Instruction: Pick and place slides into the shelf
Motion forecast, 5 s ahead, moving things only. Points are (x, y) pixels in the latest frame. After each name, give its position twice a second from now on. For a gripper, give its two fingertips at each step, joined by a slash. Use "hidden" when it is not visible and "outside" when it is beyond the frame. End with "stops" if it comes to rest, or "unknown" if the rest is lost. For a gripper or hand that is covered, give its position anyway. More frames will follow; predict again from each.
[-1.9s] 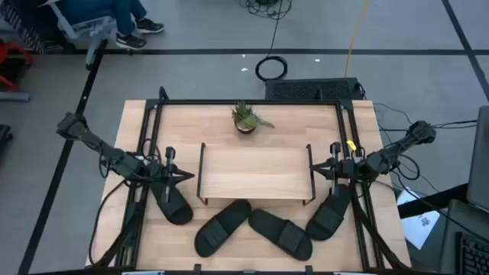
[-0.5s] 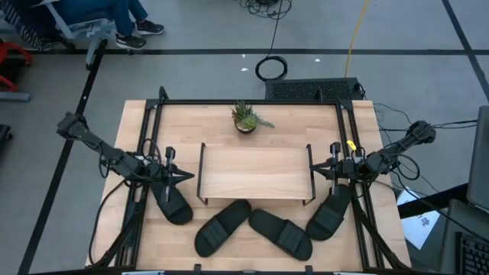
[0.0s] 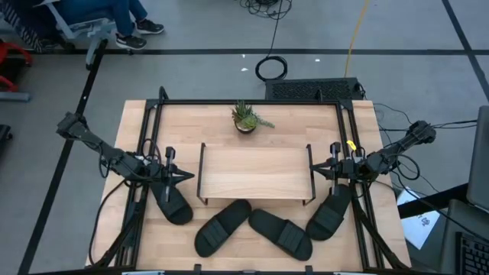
robot's right gripper: (310, 167)/(310, 167) (310, 167)/(310, 167) (310, 167)/(310, 167) (310, 167)/(310, 167) (314, 155)/(314, 155) (330, 144)/(331, 138) (344, 171)/(344, 166) (335, 195)/(335, 191) (334, 204)/(333, 196) (333, 208)/(331, 199) (332, 218)/(332, 211)

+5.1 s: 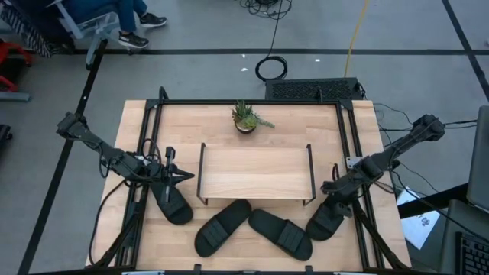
black slide sandal: (329, 212) (330, 212) (331, 212) (336, 198) (340, 187) (341, 172) (329, 165) (308, 161) (297, 165) (295, 170) (294, 176)
robot's right gripper: (330, 220)/(330, 214) (330, 221)/(328, 215) (330, 220)/(330, 219) (336, 209)/(336, 209) (344, 202)/(344, 202) (347, 189)/(347, 188) (331, 186)/(331, 186) (313, 179)/(313, 179) (302, 175)/(302, 175) (299, 179)/(299, 179) (299, 182)/(299, 182)

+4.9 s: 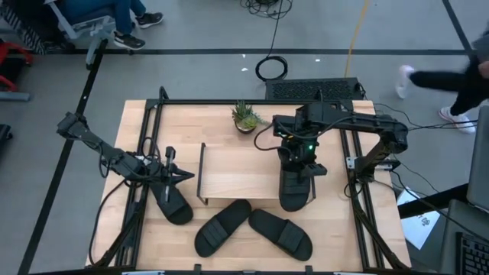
robot's right gripper: (299, 183)/(299, 183) (293, 184)/(293, 184) (291, 182)/(291, 182) (294, 182)/(294, 182) (293, 180)/(291, 176) (293, 176)/(291, 167) (293, 172)/(290, 162) (293, 133)/(293, 127) (302, 123)/(302, 123) (301, 130)/(301, 130) (304, 136)/(304, 136)

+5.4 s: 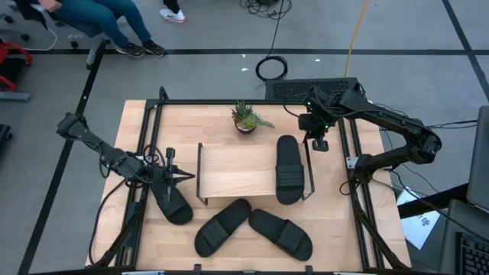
robot's left gripper: (195, 176)/(195, 177) (195, 176)/(195, 177) (195, 176)/(195, 177) (195, 176)/(195, 176) (195, 176)/(195, 176) (195, 175)/(195, 175) (181, 138)/(181, 138) (172, 153)/(172, 153) (173, 179)/(175, 182) (170, 187)/(176, 198) (169, 188)/(176, 199)
robot's right gripper: (304, 139)/(304, 139) (300, 131)/(300, 131) (318, 133)/(318, 133) (310, 152)/(310, 152) (307, 163)/(307, 163) (309, 163)/(309, 163) (311, 171)/(311, 171) (311, 172)/(311, 172) (309, 173)/(309, 173) stops

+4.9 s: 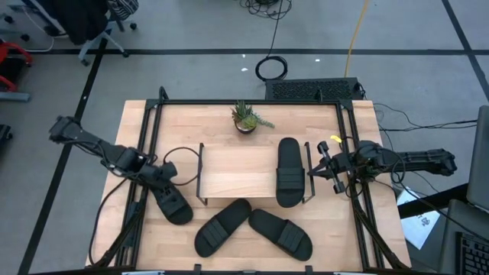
black slide sandal: (169, 197) (169, 197) (171, 199) (173, 201) (164, 193) (174, 172) (195, 152) (216, 147) (226, 157) (233, 168) (236, 171)
robot's left gripper: (169, 188)/(176, 199) (168, 192)/(174, 204) (175, 199)/(180, 212) (176, 208)/(177, 210) (171, 208)/(171, 208) (178, 183)/(178, 184) (199, 171)/(199, 171) (219, 161)/(219, 162) (226, 173)/(226, 173) (234, 180)/(234, 180) (235, 185)/(235, 185)

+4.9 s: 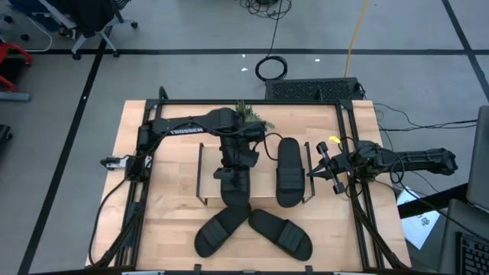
robot's left gripper: (235, 185)/(235, 185) (237, 185)/(237, 185) (238, 182)/(237, 183) (240, 176)/(238, 183) (242, 174)/(237, 188) (242, 167)/(237, 183) (241, 165)/(238, 182) (239, 162)/(237, 181) (241, 160)/(239, 179) (240, 164)/(238, 182) (240, 165)/(238, 186)

